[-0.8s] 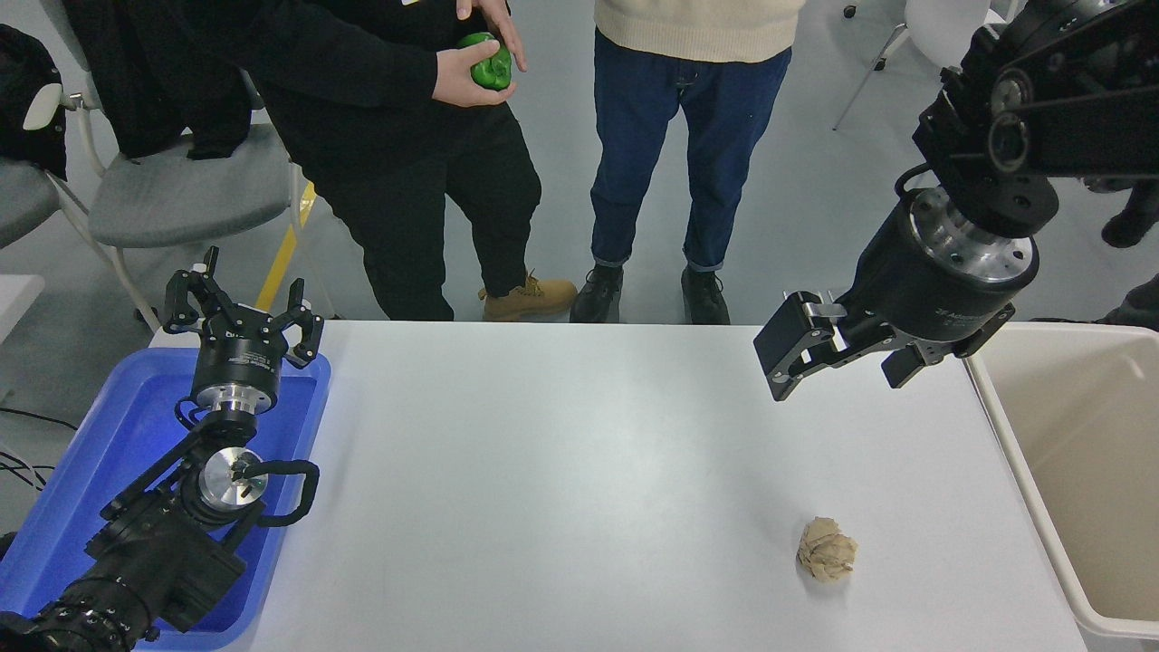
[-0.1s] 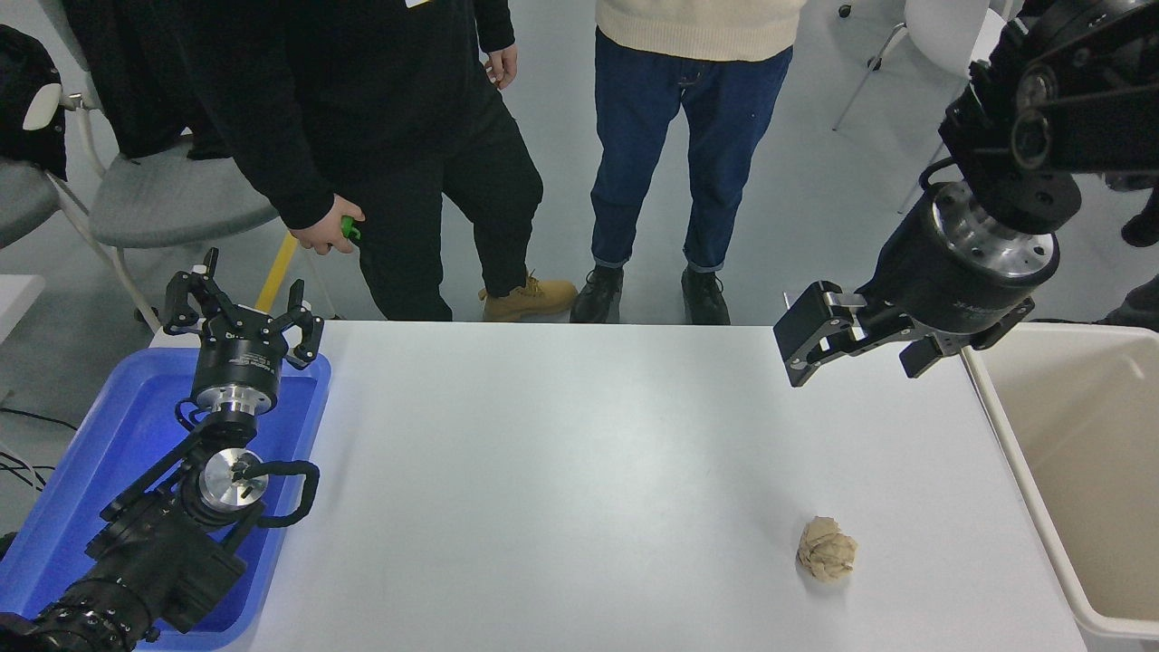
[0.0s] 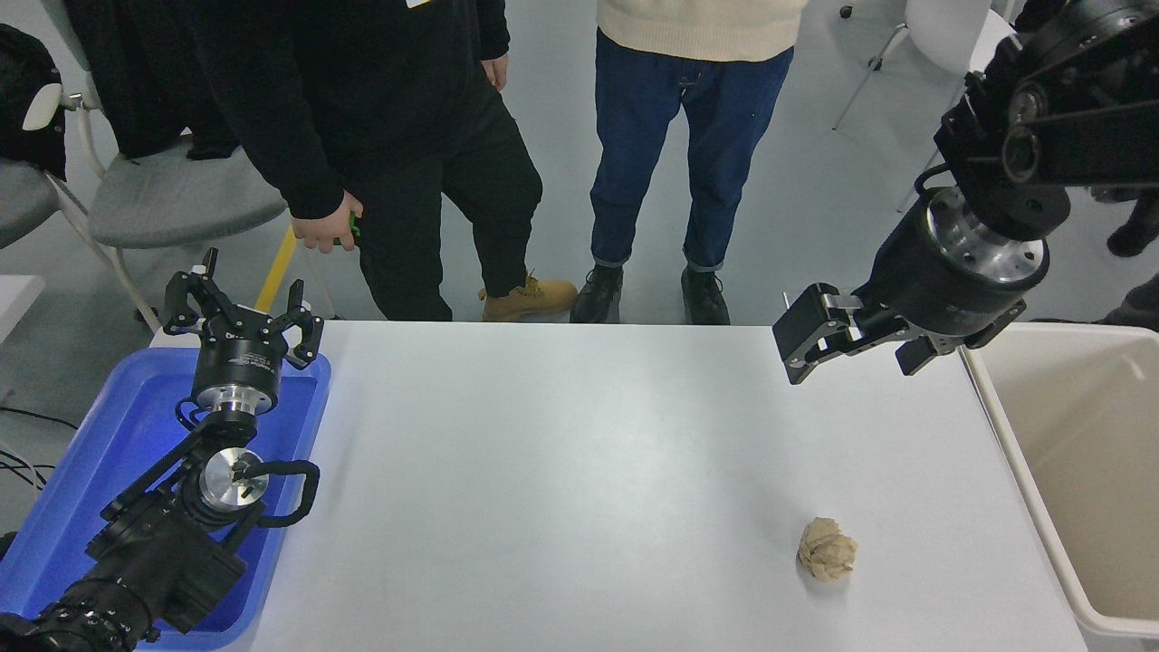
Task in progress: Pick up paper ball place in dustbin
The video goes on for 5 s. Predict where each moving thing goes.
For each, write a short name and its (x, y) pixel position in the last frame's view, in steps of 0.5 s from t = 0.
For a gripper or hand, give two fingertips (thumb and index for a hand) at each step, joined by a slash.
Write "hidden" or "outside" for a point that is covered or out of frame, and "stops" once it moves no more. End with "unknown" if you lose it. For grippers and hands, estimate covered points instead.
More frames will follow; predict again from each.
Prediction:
crumpled brown paper ball: (826, 549) (826, 549) (826, 549) (826, 549) (826, 549) (828, 553) (866, 528) (951, 435) (1032, 346) (1072, 330) hidden
green bell pepper: (339, 225) (401, 214) hidden hidden (379, 208) (380, 201) (388, 208) stops
left hand: (360, 210)/(351, 248) (418, 194)/(423, 232) (401, 204)/(401, 235) (400, 196)/(395, 236) (398, 188)/(391, 236) (391, 188)/(395, 230) (405, 190)/(404, 233) (401, 188)/(410, 233) (411, 190)/(415, 232) stops
right hand: (487, 78)/(498, 91) (512, 105)/(518, 123) (507, 93)/(511, 107) stops
robot's right gripper: (801, 372)/(905, 364) (801, 429)/(890, 423) (803, 503)/(878, 494) (809, 537)/(879, 529) (798, 548)/(866, 541) (813, 548)/(832, 546) (844, 527)/(844, 527) (942, 425)/(942, 425) (1009, 333)/(1009, 333) (1094, 310)/(1094, 310) outside

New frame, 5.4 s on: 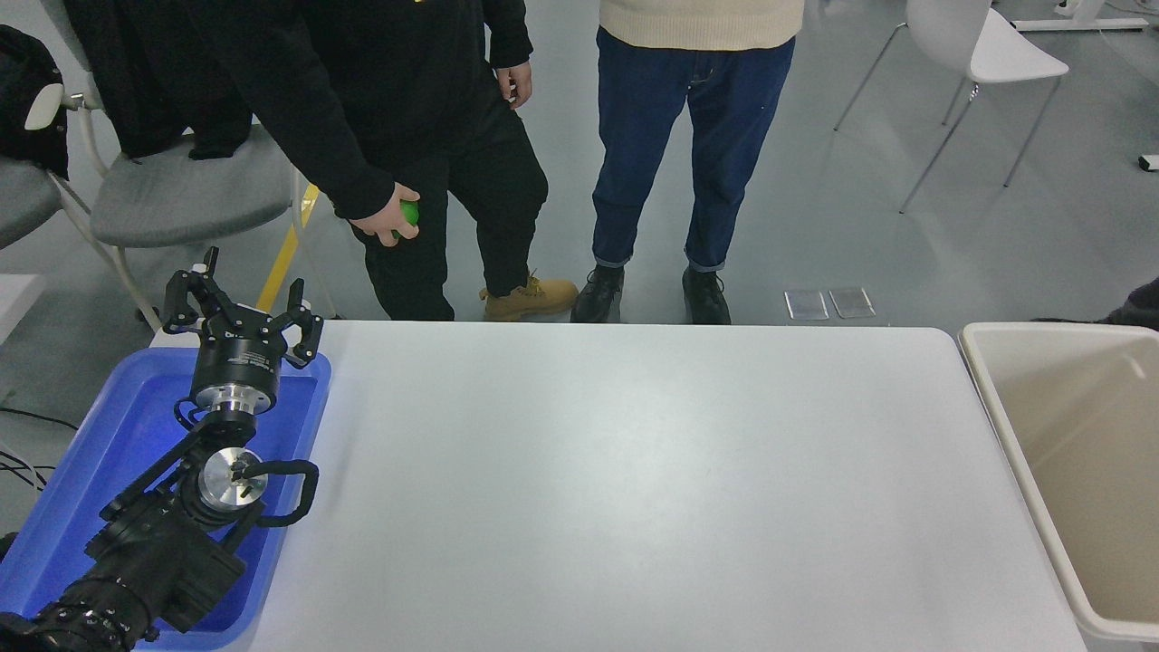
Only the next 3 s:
crumpled brown paper ball: hidden (1152, 458) (1112, 460) hidden hidden hidden hidden
green bell pepper: (395, 212) (400, 216) (503, 58) (503, 54) (484, 63) hidden hidden
left hand: (418, 196)/(417, 234) (422, 201)/(422, 237) (493, 27)/(536, 82) (502, 40)/(514, 87) (498, 65)/(511, 96) outside outside
right hand: (505, 94)/(511, 109) (505, 94)/(511, 109) (505, 40)/(532, 74) (500, 27)/(534, 60) (505, 18)/(509, 43) outside outside
robot's right gripper: outside outside (1103, 431)/outside (1084, 413)/(1157, 454) (986, 302)/(991, 365) (884, 230)/(830, 285) (835, 268)/(771, 310)

